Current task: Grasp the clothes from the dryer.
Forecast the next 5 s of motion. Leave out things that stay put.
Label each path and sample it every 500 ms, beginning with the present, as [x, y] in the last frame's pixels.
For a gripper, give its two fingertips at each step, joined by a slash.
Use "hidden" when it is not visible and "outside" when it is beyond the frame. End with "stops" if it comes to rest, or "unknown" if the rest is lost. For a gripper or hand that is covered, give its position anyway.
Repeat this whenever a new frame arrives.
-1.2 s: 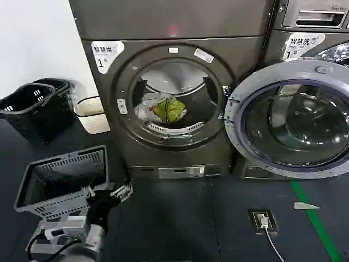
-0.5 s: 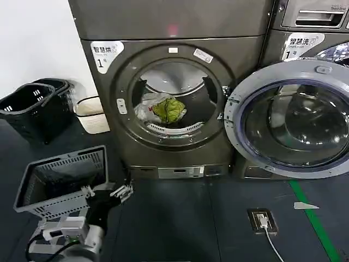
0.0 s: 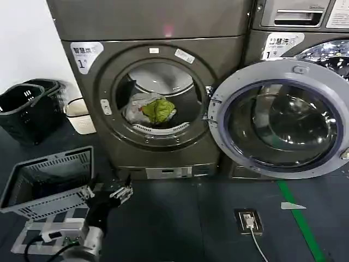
yellow-green garment: [159, 111] [152, 111] [147, 112] [147, 116] [147, 120] [146, 125] [145, 131] [144, 139] [143, 147] [143, 153] [143, 157]
left gripper: [98, 174]/[130, 174] [98, 172]/[131, 172] [99, 171]/[131, 171] [99, 170]/[131, 170] [99, 169]/[131, 169] [100, 168]/[131, 168] [100, 167]/[131, 168] [100, 167]/[131, 168] [100, 167]/[131, 168] [100, 164]/[131, 165] [103, 151]/[132, 153]

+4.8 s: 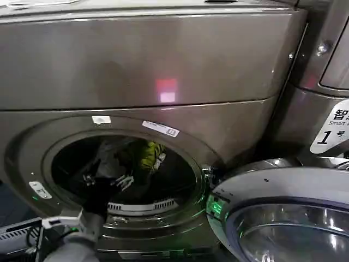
left gripper: [100, 159]/[131, 161] [107, 139]/[134, 140] [112, 132]/[137, 133] [117, 138]/[140, 140] [122, 146]/[142, 149] [128, 151]/[141, 152] [135, 153]/[139, 153] [138, 142]/[141, 142] [135, 134]/[139, 134] [131, 135]/[135, 135] [127, 135]/[131, 136]

